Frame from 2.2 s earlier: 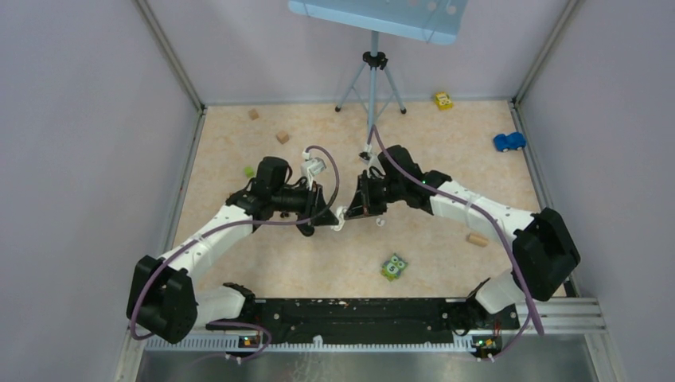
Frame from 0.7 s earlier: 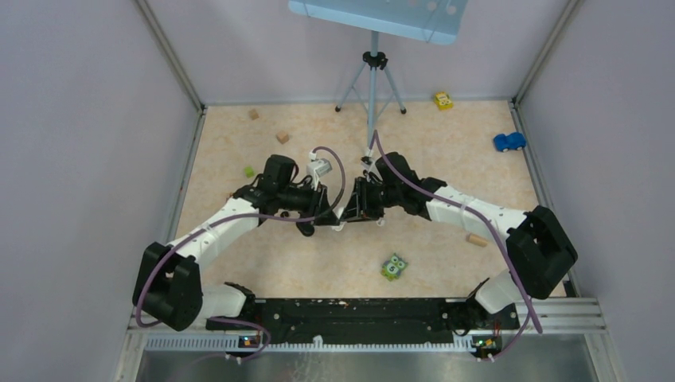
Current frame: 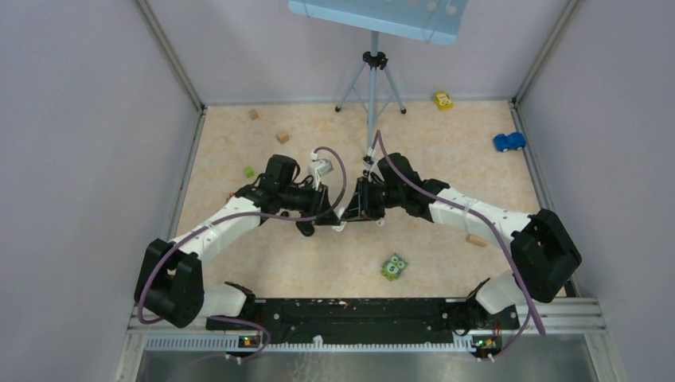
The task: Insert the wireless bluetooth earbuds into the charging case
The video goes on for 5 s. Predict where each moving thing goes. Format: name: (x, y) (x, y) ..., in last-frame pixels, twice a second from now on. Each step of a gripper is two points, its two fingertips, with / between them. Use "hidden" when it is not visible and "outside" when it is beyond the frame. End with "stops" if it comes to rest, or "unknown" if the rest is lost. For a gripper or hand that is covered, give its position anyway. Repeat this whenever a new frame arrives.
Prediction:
white charging case: (340, 219) (340, 219) (340, 219) (341, 219) (340, 215) (332, 202) (329, 198) stops
robot's left gripper: (337, 220)/(340, 223) (338, 221)/(341, 223) (338, 221)/(341, 223) (338, 221)/(341, 223) (337, 220)/(341, 222) (328, 205)/(332, 205) stops
robot's right gripper: (341, 218)/(345, 219) (343, 218)/(346, 219) (345, 218)/(347, 218) (344, 217)/(350, 218) (366, 216)/(375, 216) (384, 233)/(387, 232) (374, 224)/(377, 223) (375, 222)/(381, 221) (378, 214)/(384, 212) stops

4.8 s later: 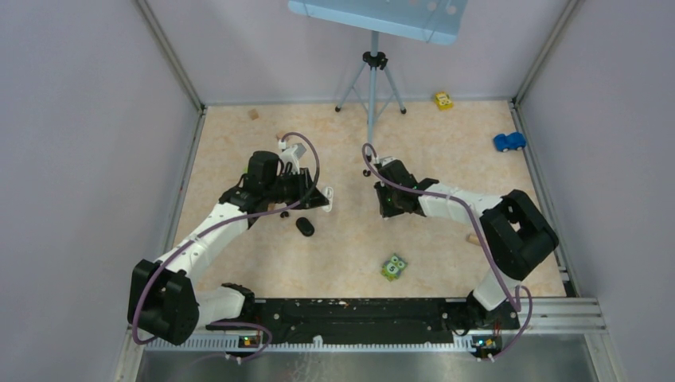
white charging case: (327, 198) (328, 199) (329, 199) (329, 199) (329, 199) (329, 198) (335, 206) (344, 217) (347, 221) (346, 224) (344, 227)
white earbud: (385, 218) (385, 218) (385, 218) (385, 218) (385, 218) hidden hidden hidden (354, 224) (351, 225) (348, 231)
robot's left gripper: (323, 202)/(328, 202) (324, 202)/(329, 202) (325, 202)/(329, 202) (325, 202)/(329, 202) (325, 202)/(329, 202) (325, 201)/(330, 201) (328, 205)/(332, 205) (340, 219)/(342, 219) (343, 222)/(345, 220) (342, 225)/(345, 222) (340, 227)/(342, 225)
robot's right gripper: (381, 211)/(385, 210) (382, 211)/(385, 211) (383, 211)/(385, 211) (382, 212)/(385, 211) (382, 212)/(385, 211) (384, 215)/(385, 215) (385, 212)/(386, 212) (376, 229)/(376, 228) (360, 226)/(360, 226) (350, 225)/(350, 224) (349, 235)/(349, 234)

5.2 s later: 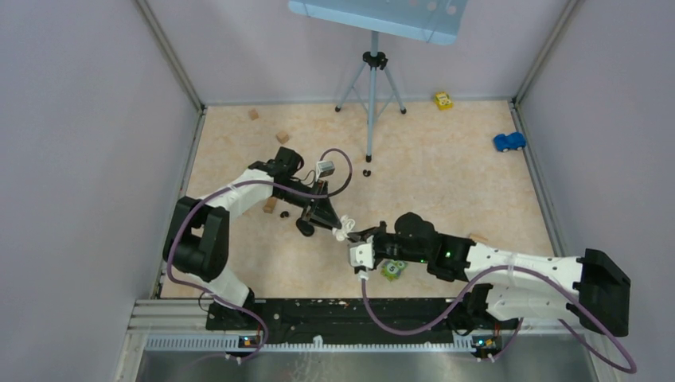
robot's right gripper: (347, 236)/(347, 235) (340, 239)/(340, 239) (339, 238)/(339, 237) (341, 237)/(341, 236) (342, 240)/(342, 239) (343, 241)/(343, 240) (344, 243)/(344, 242) (343, 246)/(343, 245) stops

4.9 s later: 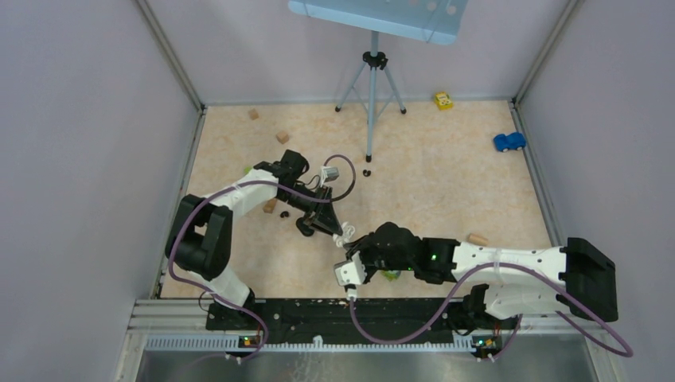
white charging case: (344, 234) (345, 236) (345, 237) (363, 224) (381, 210) (403, 220) (424, 231) (429, 233) stops
robot's left gripper: (340, 235)/(343, 233) (342, 237)/(344, 235) (341, 238)/(344, 236) (346, 226)/(349, 225) (377, 212)/(379, 211) (419, 230)/(422, 230) (424, 233)/(431, 231) (395, 209)/(409, 215) (300, 214)/(329, 215) (292, 231)/(314, 221) (303, 228)/(314, 223)
robot's right gripper: (345, 252)/(343, 246) (343, 249)/(341, 243) (343, 248)/(342, 239) (381, 203)/(395, 191) (411, 197)/(426, 198) (434, 195)/(451, 200) (444, 195)/(461, 200) (446, 195)/(463, 200) (427, 190)/(443, 194) (420, 188)/(435, 192) (419, 191)/(434, 194)

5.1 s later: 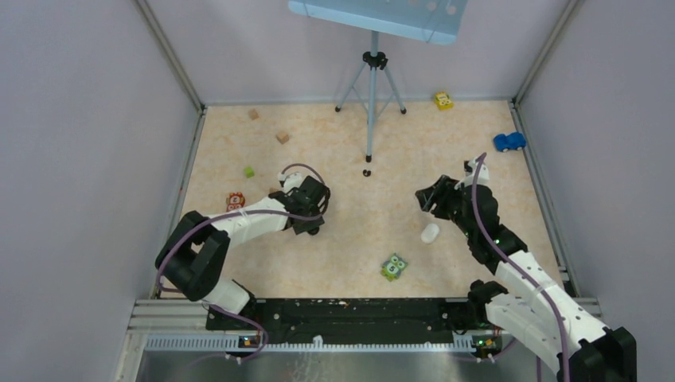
black charging case: (311, 226) (343, 209) (356, 204) (359, 204) stops
robot's left gripper: (306, 227)/(318, 222) (346, 201)/(356, 203) (354, 207)/(363, 212) (353, 208)/(363, 214) (347, 207)/(365, 222) (339, 207)/(347, 214) (352, 209)/(354, 214) (360, 212)/(361, 215) (362, 211)/(363, 212) (353, 219)/(356, 217) (354, 232)/(357, 229)
robot's right gripper: (418, 191)/(432, 195) (386, 193)/(398, 197) (363, 194)/(373, 198) (355, 205)/(359, 207) (364, 201)/(365, 202) (367, 197)/(366, 196) (367, 198)/(366, 197) (362, 202)/(361, 201) (361, 203)/(362, 199) (380, 191)/(398, 182) (362, 234)/(381, 208)

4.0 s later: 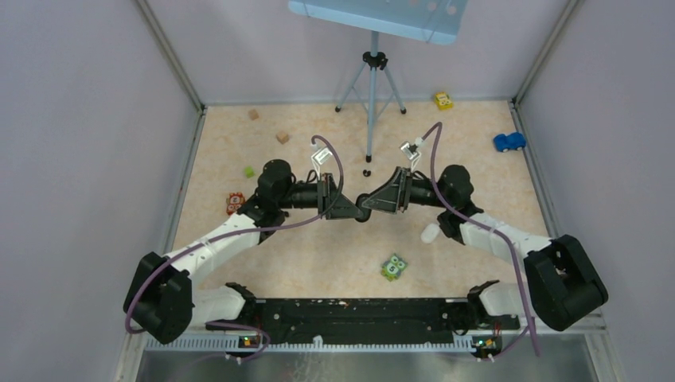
robot's left gripper: (362, 211)/(363, 212) (353, 220)/(356, 218) (354, 232)/(357, 229) (354, 226)/(357, 224) (350, 205)/(353, 207) stops
robot's right gripper: (361, 203)/(362, 199) (380, 192)/(398, 182) (362, 234)/(381, 208) (378, 207)/(406, 191) (374, 194)/(381, 187) (360, 203)/(362, 198) (355, 201)/(355, 199) stops

